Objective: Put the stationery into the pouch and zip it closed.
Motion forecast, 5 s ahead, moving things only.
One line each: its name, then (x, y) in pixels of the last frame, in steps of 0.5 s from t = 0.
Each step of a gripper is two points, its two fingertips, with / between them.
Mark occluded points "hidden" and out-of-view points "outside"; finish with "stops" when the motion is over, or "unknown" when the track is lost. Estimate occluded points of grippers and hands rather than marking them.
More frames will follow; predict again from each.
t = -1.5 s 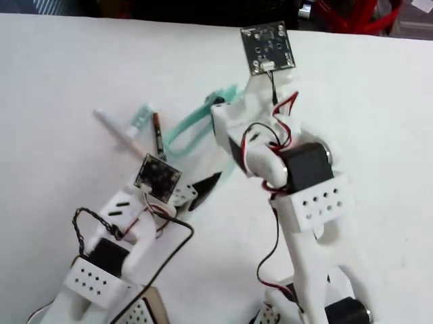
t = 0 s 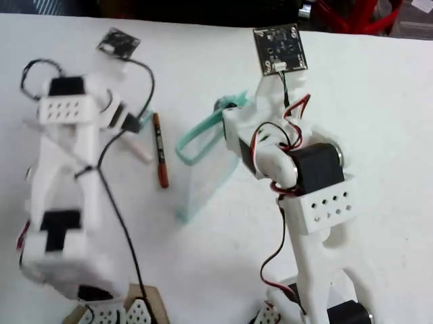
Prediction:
white and green glue stick: (139, 122) hidden hidden hidden hidden (145, 101) (165, 104) (185, 106) (197, 108) hidden hidden
left gripper: (114, 112)/(141, 129) (117, 107)/(140, 121) (119, 102)/(138, 113) (122, 98)/(139, 107) (124, 101)/(145, 110) (133, 103)/(156, 112) (154, 105)/(177, 113) (175, 106)/(197, 115) (188, 108)/(211, 116) (187, 110)/(214, 119) (168, 110)/(199, 117)

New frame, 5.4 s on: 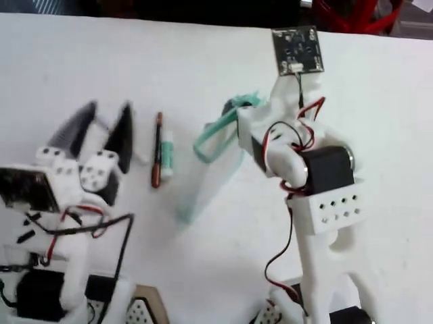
red and black marker: (158, 151) (158, 151) (158, 151) (158, 151) (150, 139) (140, 123) (129, 126) (115, 140) (102, 154) (101, 167) (107, 179)
left gripper: (95, 101)/(129, 101) (122, 119)/(150, 119) (146, 124)/(163, 124) (154, 124)/(167, 125) (147, 110)/(159, 111) (137, 93)/(147, 94) (122, 92)/(133, 94) (104, 101)/(119, 104) (87, 110)/(104, 113) (86, 107)/(103, 110) (98, 96)/(112, 97)

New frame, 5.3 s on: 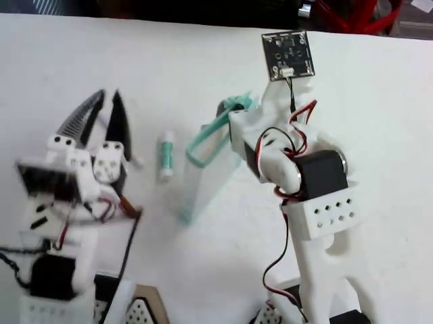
red and black marker: (111, 186) (111, 186) (111, 186) (111, 186) (111, 186) (111, 186) (109, 189) (69, 146) (50, 157) (96, 117) (170, 89)
left gripper: (104, 89)/(117, 89) (75, 132)/(123, 134) (60, 182)/(92, 179) (84, 185)/(114, 180) (90, 180)/(121, 175) (83, 175)/(117, 170) (93, 173)/(110, 170) (54, 127)/(67, 124) (34, 148)/(52, 142) (79, 112)/(97, 109) (155, 76)/(174, 77)

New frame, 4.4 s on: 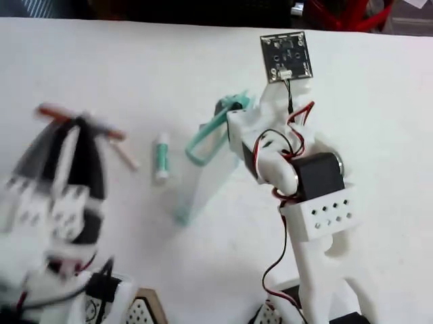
red and black marker: (81, 122) (156, 94) (200, 83) (199, 97) (198, 110) hidden (196, 174) stops
pale pink and lilac pen: (113, 141) (113, 141) (113, 141) (113, 141) (113, 141) (113, 141) (113, 141) (113, 141) (111, 142) (115, 138) (120, 104)
left gripper: (64, 119)/(82, 115) (140, 83)/(158, 84) (186, 68)/(204, 71) (187, 81)/(205, 85) (188, 95)/(205, 100) (185, 113)/(226, 134) (86, 93)/(141, 100) (68, 110)/(105, 100) (81, 121)/(100, 114) (95, 114)/(106, 111) (106, 68)/(119, 65)

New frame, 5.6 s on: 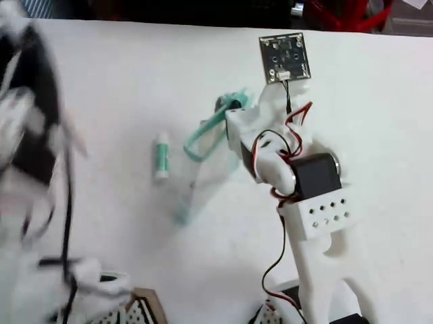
pale pink and lilac pen: (51, 96) (10, 229) (49, 180) (122, 104) (201, 67) (212, 92) hidden hidden hidden hidden hidden
left gripper: (10, 31)/(30, 24) (0, 217)/(0, 213) (14, 158)/(34, 150) (83, 82)/(109, 79) (188, 36)/(207, 40) (206, 61)/(219, 67) (168, 99)/(210, 117) (125, 97)/(167, 100) (129, 118)/(161, 119) (145, 135)/(168, 138) (150, 138)/(169, 141)
right gripper: (221, 101)/(235, 101) (219, 100)/(234, 99) (213, 101)/(227, 101) (213, 101)/(227, 101) (213, 101)/(227, 101) (210, 102)/(223, 101) (209, 102)/(224, 101) (225, 104)/(242, 104) (229, 106)/(246, 108) (226, 107)/(243, 110) (226, 107)/(242, 110)

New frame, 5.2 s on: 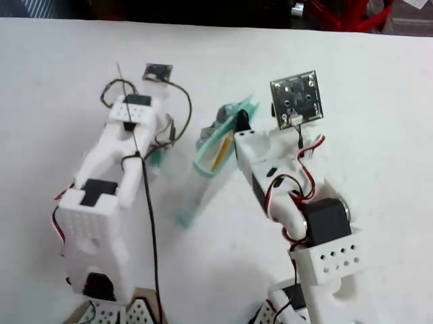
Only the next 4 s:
white and green glue stick: (158, 153) (151, 134) (148, 128) (144, 121) (215, 117) (218, 120) hidden hidden hidden
left gripper: (152, 140)/(170, 142) (142, 119)/(167, 125) (133, 113)/(168, 122) (124, 108)/(168, 119) (206, 102)/(234, 115) (212, 103)/(235, 116) (188, 123)/(225, 144) (188, 145)/(227, 170) (203, 145)/(226, 159)

